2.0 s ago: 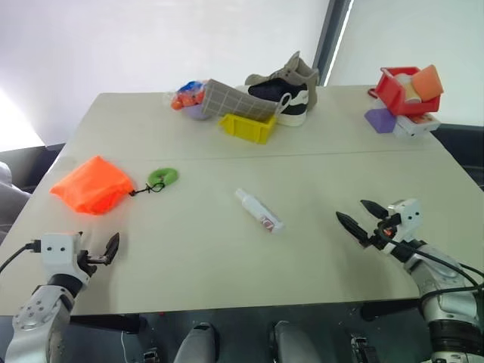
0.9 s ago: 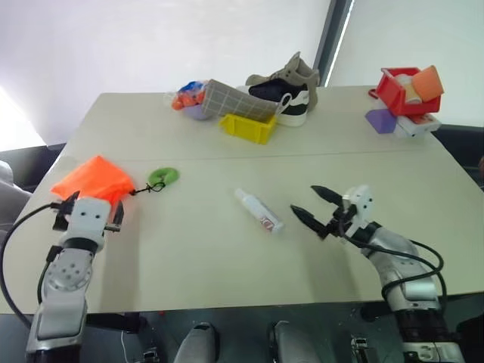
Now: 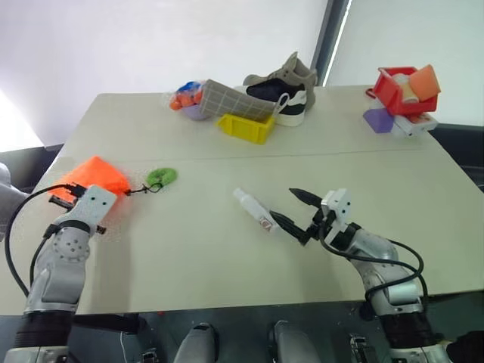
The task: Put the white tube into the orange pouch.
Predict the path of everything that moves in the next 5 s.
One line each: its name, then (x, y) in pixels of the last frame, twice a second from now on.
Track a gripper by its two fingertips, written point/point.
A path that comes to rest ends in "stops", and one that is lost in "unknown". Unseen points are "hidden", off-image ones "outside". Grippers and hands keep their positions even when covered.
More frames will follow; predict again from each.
orange drawstring pouch: (92, 185) (123, 193) (185, 196) (182, 200) (191, 198) (198, 197) (201, 197) (200, 202) (194, 215) (178, 219) (187, 217)
white tube: (259, 211) (259, 211) (259, 211) (259, 209) (247, 207) (235, 219) (216, 202) hidden (204, 218) (188, 231) (191, 232)
green pull ring: (163, 178) (166, 177) (195, 170) (207, 172) (206, 172) (206, 172) (208, 175) (208, 177) (210, 183) (217, 200) (219, 200)
left gripper: (88, 201)/(104, 209) (144, 202)/(148, 204) (194, 201)/(198, 204) (169, 207)/(172, 209) (196, 196)/(199, 198) (205, 196)/(208, 198) (221, 205)/(223, 208) (220, 217)/(222, 219) (198, 230)/(200, 233) (150, 224)/(152, 227) (172, 219)/(174, 222)
right gripper: (269, 210)/(289, 188) (265, 219)/(284, 197) (261, 221)/(279, 204) (260, 221)/(275, 213) (252, 223)/(266, 211) (243, 234)/(255, 219) (220, 217)/(232, 204) (212, 212)/(223, 197) (212, 229)/(225, 201) (225, 226)/(241, 200) (216, 237)/(221, 222)

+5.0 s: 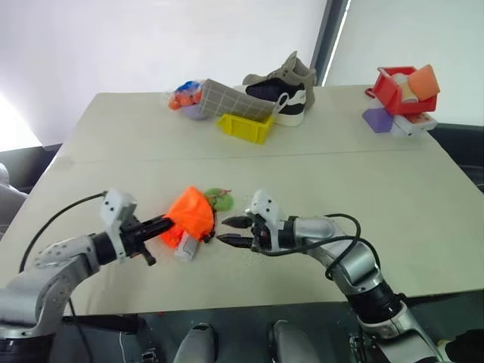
orange drawstring pouch: (187, 217) (197, 214) (184, 212) (169, 210) (166, 200) (179, 206) stops
white tube: (191, 232) (204, 225) (196, 221) (188, 217) (186, 216) (183, 238) (182, 234) (188, 230) (189, 222) (189, 216) (188, 216)
left gripper: (172, 219)/(174, 222) (200, 209)/(203, 213) (198, 215)/(200, 219) (195, 224)/(196, 227) (185, 221)/(185, 223) (173, 204)/(174, 207) (173, 205)/(174, 207) (185, 217)/(186, 220) (191, 216)/(191, 218) (191, 219)/(192, 222) (181, 207)/(183, 210)
right gripper: (216, 237)/(221, 222) (213, 249)/(214, 246) (212, 242)/(214, 239) (214, 233)/(216, 231) (216, 230)/(218, 228) (215, 229)/(216, 227) (212, 232)/(213, 230) (206, 237)/(208, 235) (196, 241)/(197, 238) (210, 228)/(212, 225) (209, 231)/(211, 228)

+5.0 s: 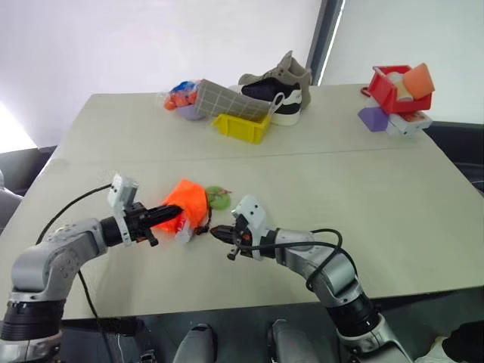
orange drawstring pouch: (182, 207) (181, 207) (181, 209) (180, 214) (180, 214) (181, 214) (185, 213) (199, 211) stops
white tube: (188, 216) (187, 216) (186, 216) (186, 216) (186, 216) (186, 216) (189, 216) (209, 213) (212, 213) (218, 214) (216, 216)
green pull ring: (218, 198) (218, 198) (218, 198) (218, 198) (218, 198) (218, 197) (233, 194) (282, 180) (276, 172) (280, 157) (278, 157)
left gripper: (181, 207)/(183, 210) (171, 208)/(173, 211) (170, 227)/(171, 229) (165, 243)/(185, 266) (166, 242)/(185, 265) (163, 239)/(181, 262) (169, 228)/(187, 250) (169, 196)/(185, 213) (216, 181)/(226, 204) (241, 186)/(249, 210) (246, 187)/(253, 207)
right gripper: (209, 231)/(211, 228) (206, 226)/(208, 223) (222, 213)/(223, 210) (221, 210)/(222, 208) (218, 202)/(226, 193) (217, 200)/(225, 191) (237, 198)/(239, 195) (287, 184)/(290, 181) (281, 175)/(285, 173) (286, 160)/(290, 158) (284, 160)/(287, 157)

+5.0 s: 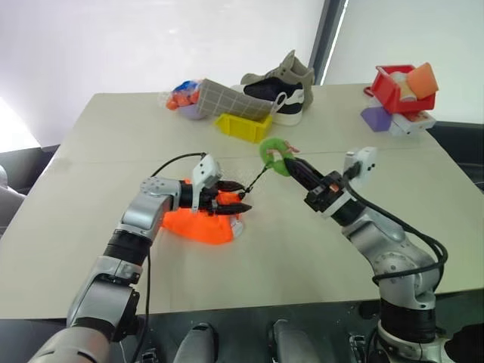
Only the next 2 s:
green pull ring: (278, 157) (280, 154) (309, 157) (293, 175) (281, 188)
left gripper: (246, 187)/(253, 207) (246, 197)/(248, 203) (235, 217)/(236, 224) (215, 198)/(223, 213) (180, 178)/(198, 197)
right gripper: (284, 160)/(287, 157) (287, 156)/(290, 154) (316, 157)/(320, 154) (304, 172)/(321, 165) (296, 190)/(322, 178)

